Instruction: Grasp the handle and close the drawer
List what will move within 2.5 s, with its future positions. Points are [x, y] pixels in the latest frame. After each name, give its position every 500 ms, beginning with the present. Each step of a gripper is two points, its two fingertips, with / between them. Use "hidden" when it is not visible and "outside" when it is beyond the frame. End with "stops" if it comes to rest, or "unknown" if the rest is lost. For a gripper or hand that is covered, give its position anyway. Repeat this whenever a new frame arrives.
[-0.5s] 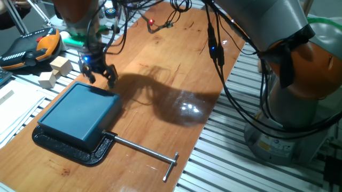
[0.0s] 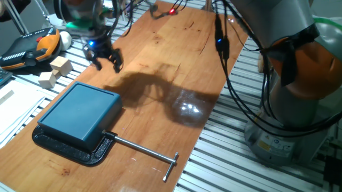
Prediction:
gripper: [99, 70]/[116, 73] [109, 61]/[125, 62] [115, 60]/[128, 60] [125, 59]/[126, 59] [128, 59]/[128, 59] [129, 58]/[129, 58]

